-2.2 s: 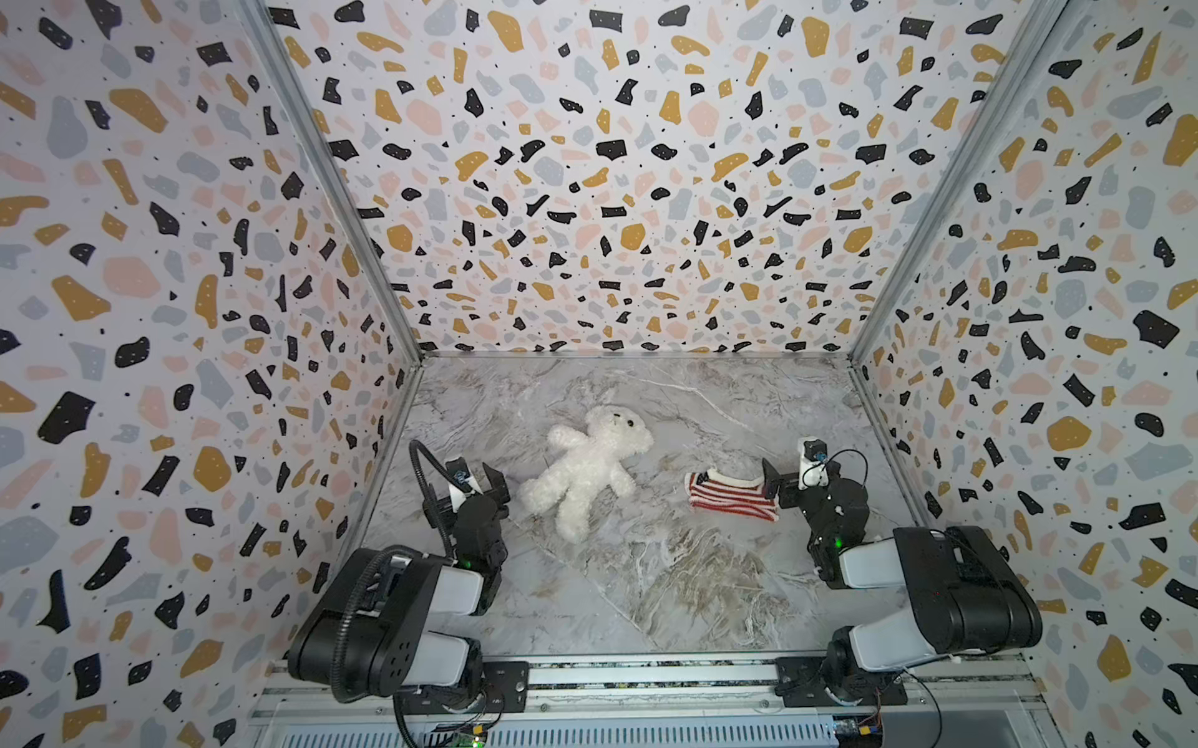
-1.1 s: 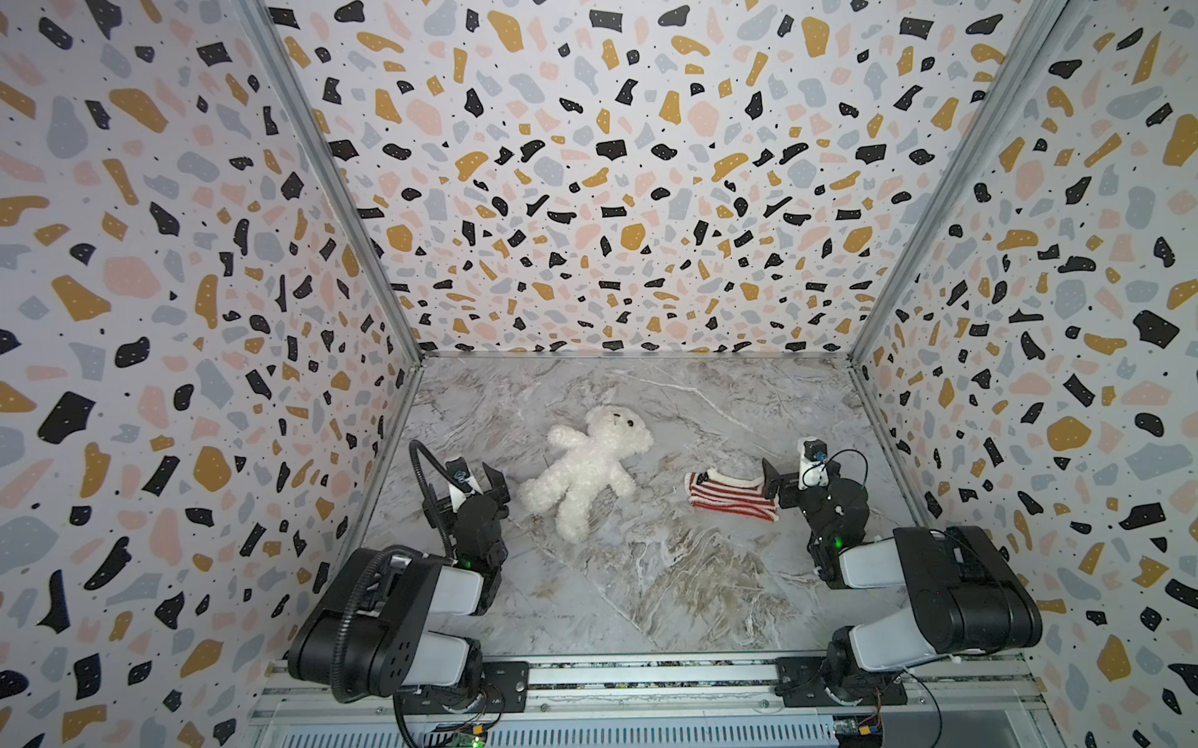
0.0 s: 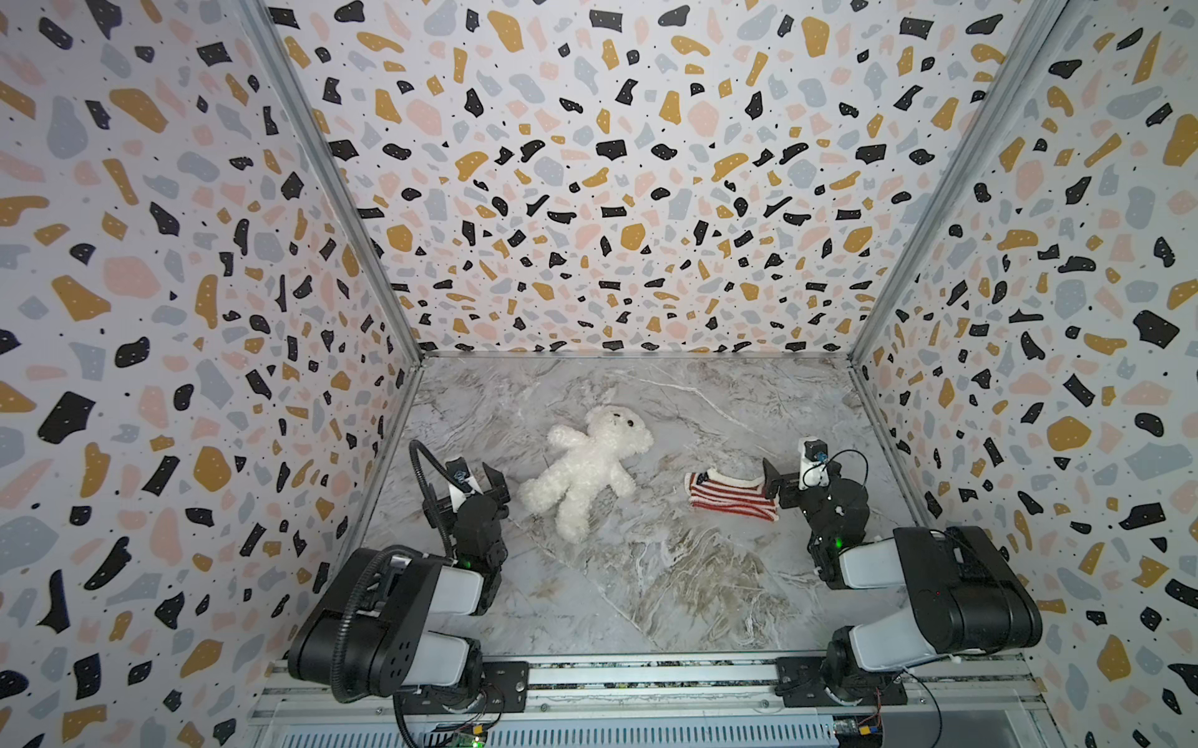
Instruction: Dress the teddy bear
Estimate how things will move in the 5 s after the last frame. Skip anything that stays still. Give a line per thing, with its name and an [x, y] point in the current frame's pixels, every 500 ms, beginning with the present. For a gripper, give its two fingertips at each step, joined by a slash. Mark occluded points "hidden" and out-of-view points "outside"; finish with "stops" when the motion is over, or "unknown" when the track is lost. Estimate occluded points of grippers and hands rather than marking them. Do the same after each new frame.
red and white striped sweater: [732, 494] [732, 494] [732, 494] [732, 494] [732, 494] [730, 492] [722, 486] [713, 486] [703, 490] stops
robot's left gripper: [431, 486]/[481, 467] [425, 475]/[476, 456] [450, 464]/[499, 447] [513, 477]/[558, 468] [549, 489]/[594, 488] [554, 465]/[600, 465] [564, 457]/[608, 456] [560, 459]/[605, 457] [556, 460]/[602, 459] [558, 464]/[603, 463] [572, 438]/[617, 439]
robot's right gripper: [771, 459]/[815, 453] [780, 453]/[827, 450] [780, 441]/[827, 444] [740, 471]/[783, 472] [707, 488]/[746, 483] [697, 496]/[733, 489] [687, 486]/[721, 481] [685, 484]/[718, 480] [670, 493]/[703, 487] [668, 499]/[700, 494] [681, 485]/[715, 480]

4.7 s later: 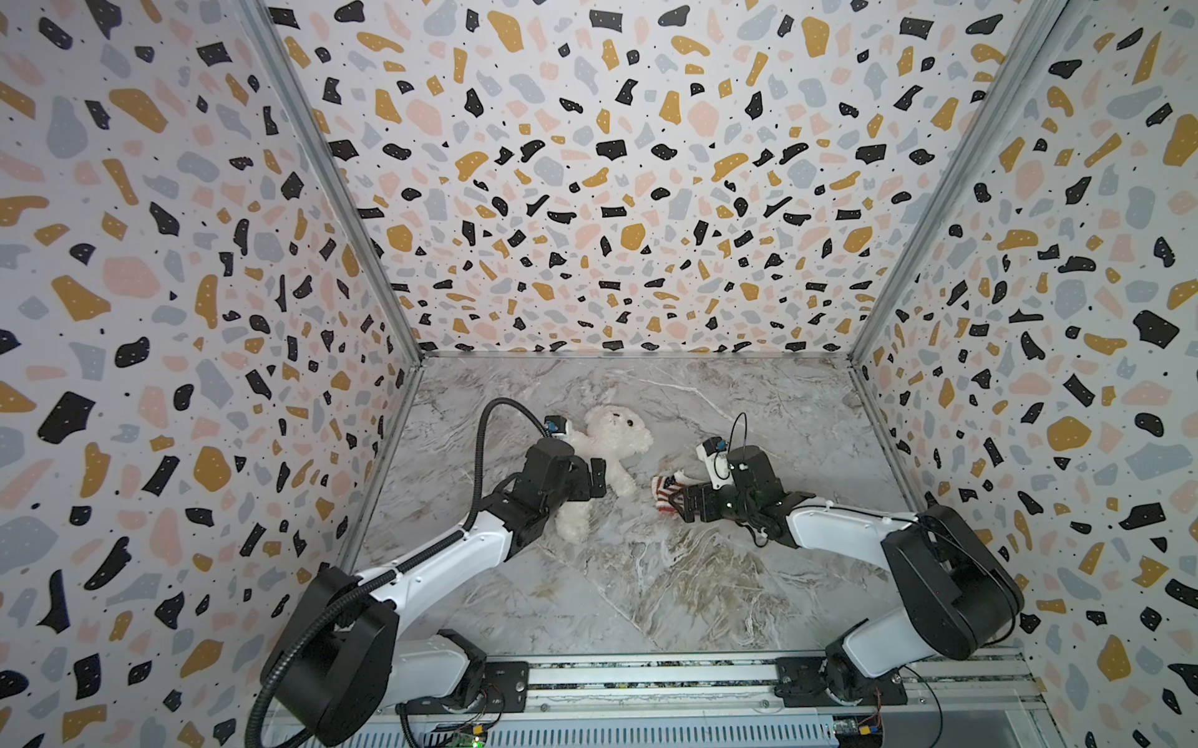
white teddy bear: [586, 469] [586, 469] [583, 472] [579, 482] [577, 492] [578, 501] [578, 503] [578, 503] [580, 503] [583, 506] [589, 511]
robot's left gripper: [558, 465]/[603, 465] [573, 444]/[617, 448] [566, 465]/[610, 469] [559, 484]/[597, 488] [553, 493]/[590, 497] [557, 499]/[597, 507] [562, 486]/[608, 495] [565, 479]/[608, 486] [575, 482]/[612, 488] [583, 487]/[612, 493] [589, 492]/[609, 496]

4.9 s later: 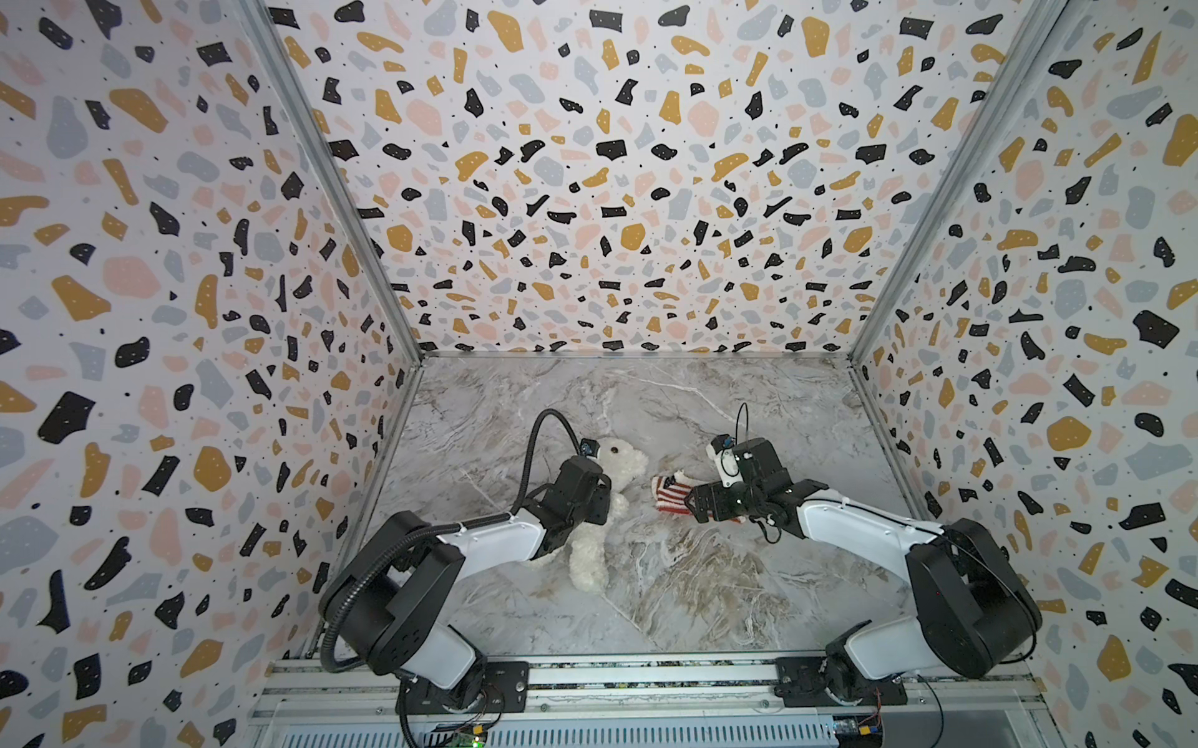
white teddy bear: [586, 509] [599, 520] [592, 518] [585, 515] [581, 514] [578, 514] [577, 511] [579, 514] [579, 519] [577, 524] [591, 540]
robot's left gripper: [587, 489]/[608, 494] [601, 498]/[620, 504] [595, 499]/[611, 504] [589, 496]/[595, 498] [583, 488]/[588, 489] [579, 491]/[584, 492] [577, 489]/[582, 490] [578, 486]/[583, 487] [585, 496]/[590, 498] [583, 500]/[587, 501] [608, 517]/[613, 519]
robot's right gripper: [687, 497]/[724, 490] [691, 514]/[728, 508] [681, 522]/[715, 517] [679, 504]/[708, 497] [673, 505]/[691, 495] [677, 512]/[685, 506] [683, 510]/[684, 509] [685, 498]/[685, 497] [682, 495]/[685, 494] [684, 497]/[684, 497] [689, 489]/[689, 489]

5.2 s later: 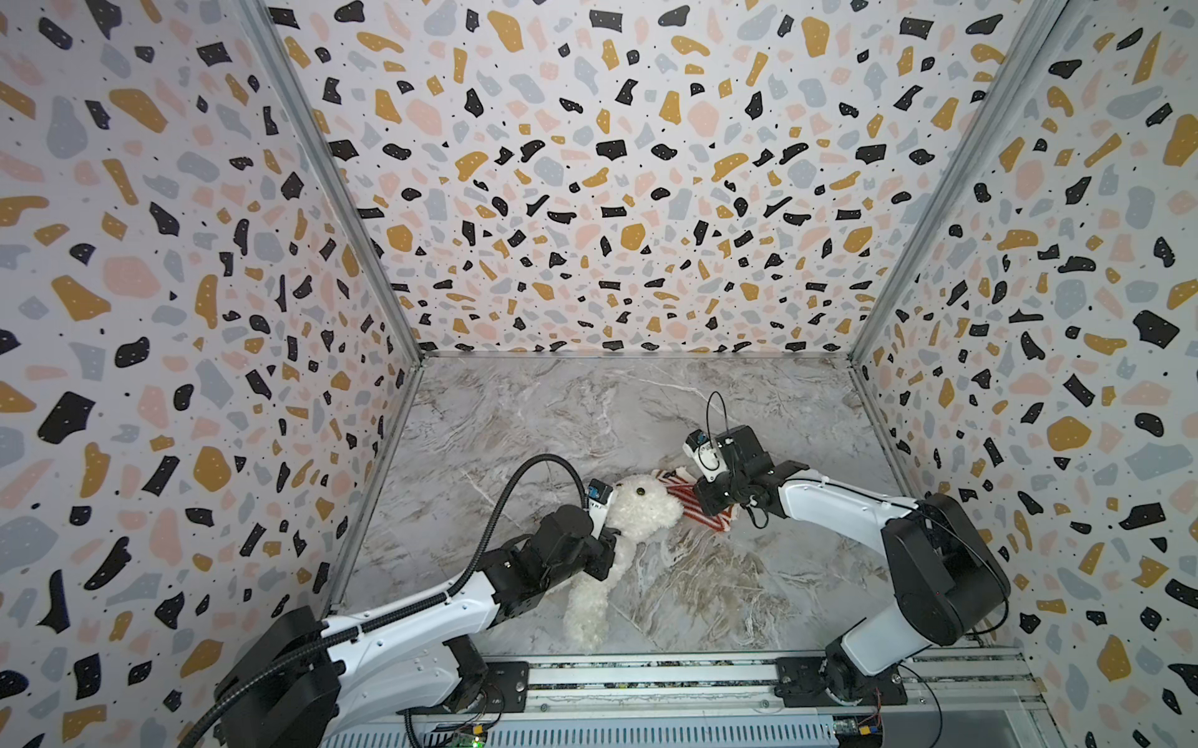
white teddy bear: [599, 552] [612, 578] [623, 583] [629, 585] [618, 572] [610, 561] [599, 552] [593, 545] stops
red and white striped sweater: [698, 497] [694, 496] [687, 497] [678, 497] [668, 486] [659, 478] [644, 472] [636, 469] stops
robot's left gripper: [614, 530]/[618, 532] [624, 552]/[628, 555] [641, 560]/[644, 564] [650, 564]/[653, 568] [634, 545]/[637, 549] [618, 524]/[622, 526] [600, 516]/[605, 519] stops
robot's right gripper: [695, 488]/[695, 488] [695, 479]/[695, 479] [694, 476]/[694, 476] [687, 480]/[687, 480] [674, 490]/[675, 490] [664, 499]/[664, 499] [643, 504]/[643, 504] [619, 506]/[619, 506] [609, 511]/[610, 510] [602, 516]/[604, 511] [606, 514]/[611, 501]

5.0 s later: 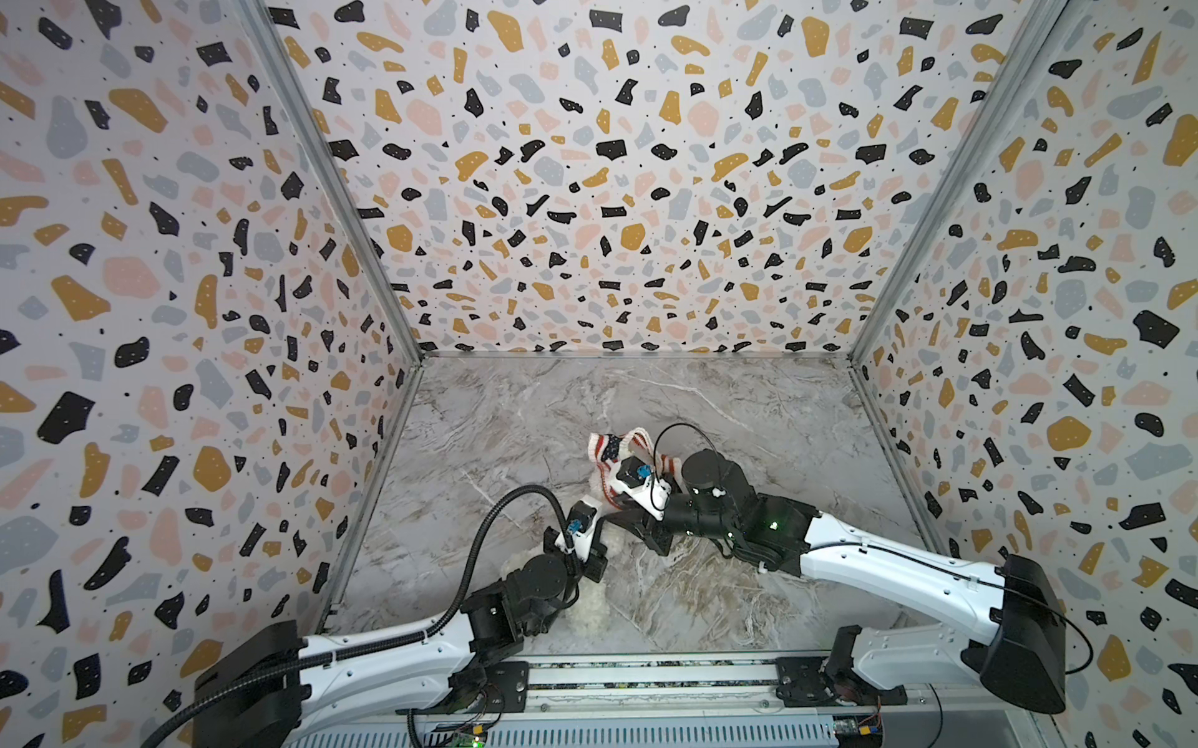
robot's right gripper: [606, 514]/[612, 501] [609, 516]/[619, 494] [609, 526]/[622, 493] [605, 538]/[617, 503] [606, 537]/[619, 498] [645, 406]/[656, 395] [638, 435]/[646, 428] [641, 447]/[649, 439] [632, 462]/[642, 450] [627, 473]/[640, 458] [626, 476]/[631, 469]

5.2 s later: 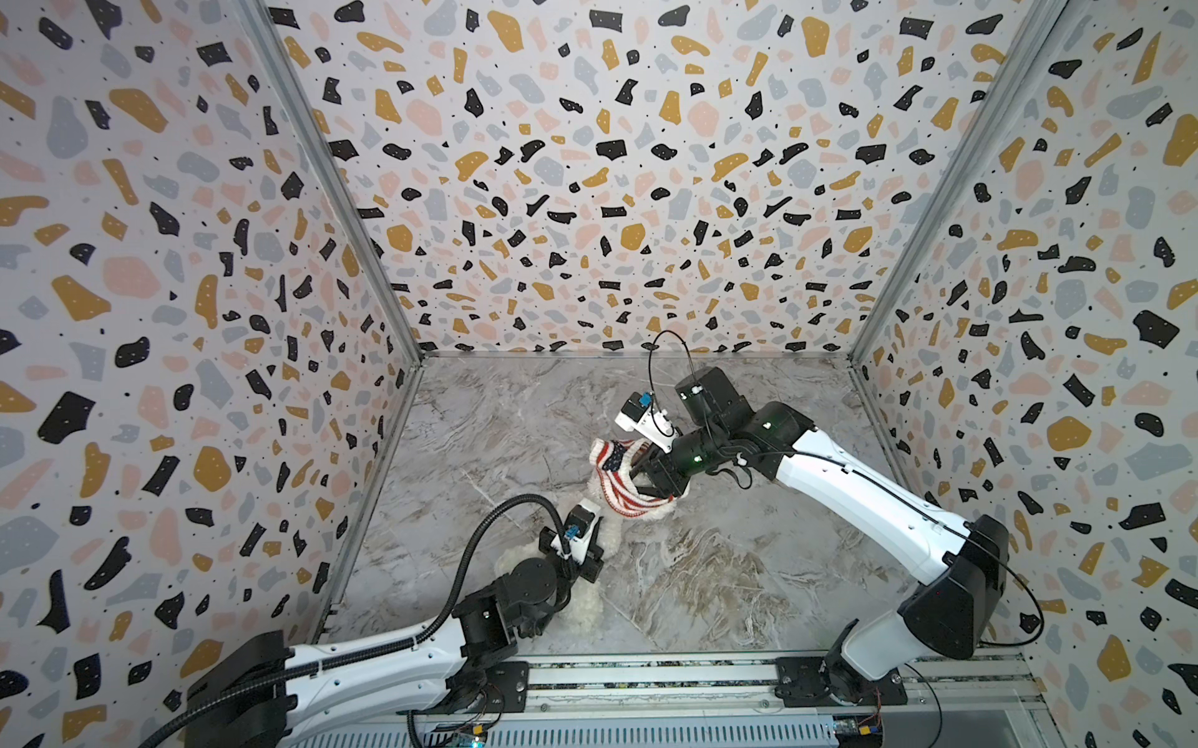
white teddy bear: [588, 540] [587, 541] [591, 534] [611, 499] [618, 490] [617, 495] [614, 497] [618, 499] stops
red and white striped sweater: [635, 479] [634, 485] [638, 484] [661, 461] [667, 462] [663, 472] stops
robot's left gripper: [599, 506]/[603, 508] [594, 505]/[599, 507] [594, 505]/[599, 508] [587, 498]/[624, 517] [614, 479]/[634, 484] [638, 492]/[648, 494] [638, 486]/[638, 486] [606, 492]/[607, 491] [614, 501]/[615, 501] [604, 500]/[615, 503] [591, 481]/[603, 483]
robot's right gripper: [620, 486]/[630, 474] [619, 491]/[623, 486] [620, 492]/[621, 491] [659, 459]/[660, 459] [664, 459]/[665, 458] [658, 472]/[658, 471] [659, 479]/[660, 478] [662, 485]/[662, 484] [656, 497]/[656, 496] [674, 492]/[674, 491] [669, 485]/[670, 483]

